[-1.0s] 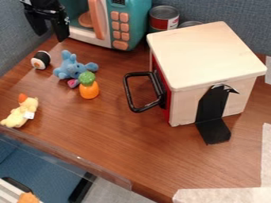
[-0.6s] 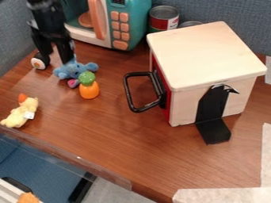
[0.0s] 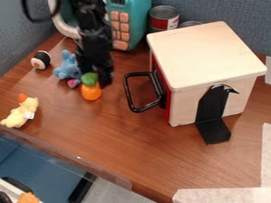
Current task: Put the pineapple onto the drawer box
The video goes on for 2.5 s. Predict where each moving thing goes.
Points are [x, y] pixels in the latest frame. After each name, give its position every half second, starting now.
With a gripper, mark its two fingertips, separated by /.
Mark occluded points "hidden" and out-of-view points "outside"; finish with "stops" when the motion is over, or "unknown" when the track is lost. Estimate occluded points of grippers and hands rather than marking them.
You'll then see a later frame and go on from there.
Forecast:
toy pineapple: [91, 87] [93, 84] [91, 63] [142, 30] [177, 44] [179, 47]
black robot gripper: [84, 78]/[105, 86] [84, 79]/[101, 88] [80, 55]/[97, 63] [131, 22]/[149, 30] [168, 37]/[185, 47] [170, 40]/[188, 50]

